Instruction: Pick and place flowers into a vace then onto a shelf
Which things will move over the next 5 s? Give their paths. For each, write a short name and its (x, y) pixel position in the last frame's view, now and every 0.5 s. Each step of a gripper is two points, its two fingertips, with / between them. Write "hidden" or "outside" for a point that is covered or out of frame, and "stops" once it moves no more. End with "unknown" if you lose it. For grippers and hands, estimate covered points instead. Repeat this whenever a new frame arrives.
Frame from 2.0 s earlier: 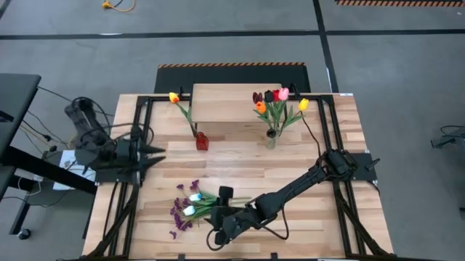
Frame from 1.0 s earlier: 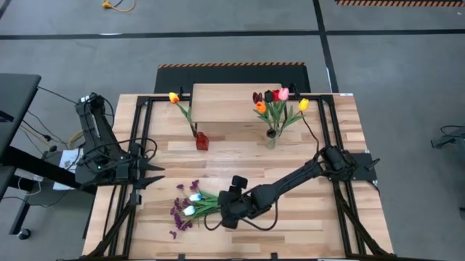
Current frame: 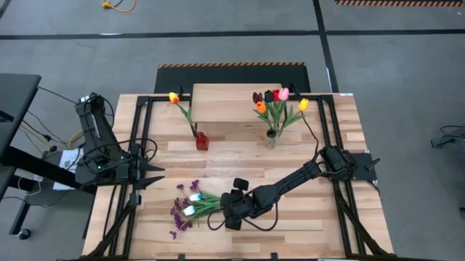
white tulip: (212, 206) (212, 206) (212, 206) (211, 200) (201, 191) (181, 181) (173, 180) (173, 183) (172, 182) (171, 177) (173, 159)
robot's left gripper: (165, 171)/(165, 176) (165, 172)/(164, 178) (165, 172)/(164, 178) (165, 172)/(164, 178) (165, 173)/(164, 179) (169, 180)/(168, 186) (171, 179)/(169, 185) (179, 179)/(176, 192) (177, 177)/(173, 190) (177, 179)/(177, 179) (175, 155)/(175, 155)
robot's right gripper: (226, 206)/(227, 199) (226, 207)/(227, 200) (226, 205)/(226, 200) (229, 202)/(229, 201) (225, 191)/(225, 191) (193, 188)/(193, 188) (185, 184)/(185, 184) (185, 185)/(185, 185) (186, 185)/(186, 185) (186, 189)/(187, 183) (199, 183)/(205, 170)

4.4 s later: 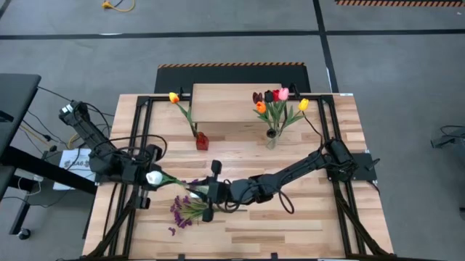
white tulip: (170, 181) (173, 162) (175, 144) (181, 130) (186, 129) (190, 129) (190, 132) (190, 134) stops
robot's left gripper: (176, 180)/(176, 181) (177, 161)/(177, 161) (180, 139)/(180, 139) (183, 127)/(183, 127) (187, 124)/(187, 124) (194, 129)/(194, 131) (189, 132)/(191, 139) (182, 134)/(186, 143) (177, 134)/(181, 143) (175, 139)/(178, 148) (175, 140)/(178, 150)
robot's right gripper: (186, 188)/(187, 184) (198, 179)/(205, 167) (204, 196)/(209, 183) (205, 196)/(210, 183) (205, 196)/(210, 183) (205, 196)/(210, 183) (205, 196)/(210, 183) (206, 201)/(210, 187) (208, 206)/(210, 192) (204, 197)/(207, 185) (211, 199)/(214, 189)

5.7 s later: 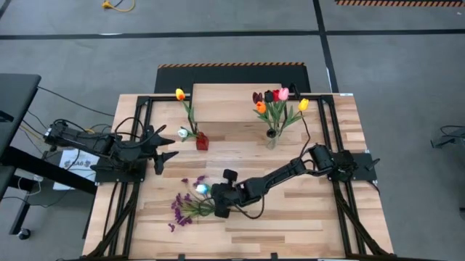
blue and white tulip: (219, 193) (208, 195) (196, 194) (187, 189) (185, 189) (185, 189) (187, 183) (190, 160) (194, 138) (195, 130) (195, 129)
robot's left gripper: (175, 142)/(178, 152) (176, 142)/(179, 153) (175, 161)/(174, 174) (179, 179)/(175, 193) (186, 182)/(181, 197) (185, 181)/(182, 193) (187, 184)/(187, 184) (191, 153)/(191, 153) (197, 129)/(197, 129) (196, 125)/(196, 125) (196, 124)/(196, 124)
robot's right gripper: (215, 192)/(215, 192) (204, 191)/(204, 191) (190, 189)/(191, 189) (181, 188)/(181, 187) (181, 187)/(181, 187) (181, 188)/(181, 188) (184, 186)/(185, 181) (209, 186)/(210, 181) (216, 191)/(216, 186) stops

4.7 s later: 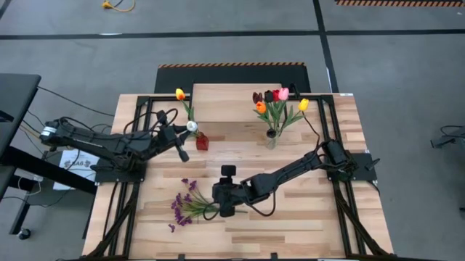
blue and white tulip: (195, 130) (195, 128) (196, 126) (197, 127) (198, 127) (201, 130) (202, 135) (203, 138) stops
robot's left gripper: (196, 125)/(196, 125) (195, 122)/(195, 122) (198, 121)/(198, 121) (195, 120)/(195, 120) (202, 124)/(202, 124) (205, 125)/(205, 128) (199, 122)/(199, 130) (187, 113)/(189, 122) (168, 107)/(171, 116) (162, 115)/(164, 124) (163, 117)/(164, 126)
robot's right gripper: (214, 190)/(214, 185) (214, 190)/(214, 185) (214, 190)/(214, 185) (213, 191)/(214, 185) (212, 193)/(212, 188) (213, 193)/(213, 188) (213, 193)/(213, 188) (213, 194)/(213, 188) (222, 215)/(221, 209) (224, 213)/(224, 207) (226, 216)/(225, 211)

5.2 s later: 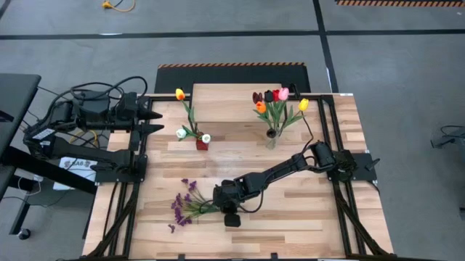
purple flower bunch: (196, 207) (186, 216) (167, 206) (159, 181) (157, 169) (155, 164) (153, 163) (152, 164) (151, 159) (159, 142) (169, 122)
robot's left gripper: (163, 117)/(164, 126) (160, 114)/(162, 123) (154, 106)/(158, 115) (173, 126)/(172, 137) (176, 145)/(171, 157) (185, 156)/(180, 168) (178, 164)/(171, 177) (182, 161)/(176, 174) (177, 165)/(176, 165) (176, 156)/(176, 157) (185, 124)/(185, 124)
robot's right gripper: (226, 214)/(225, 211) (222, 211)/(222, 211) (197, 203)/(197, 203) (185, 169)/(185, 169) (184, 170)/(184, 169) (184, 169)/(184, 169) (184, 168)/(184, 168) (185, 169)/(184, 169) (185, 168)/(185, 167) (195, 178)/(195, 165) (213, 205)/(211, 189)

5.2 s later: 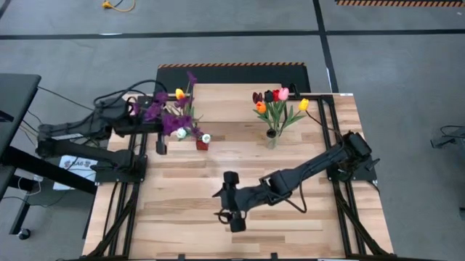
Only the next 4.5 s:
purple flower bunch: (174, 114) (171, 111) (174, 114) (177, 114) (181, 112) stops
robot's right gripper: (214, 212)/(212, 196) (219, 227)/(217, 211) (240, 211)/(246, 197) (243, 201)/(250, 189) stops

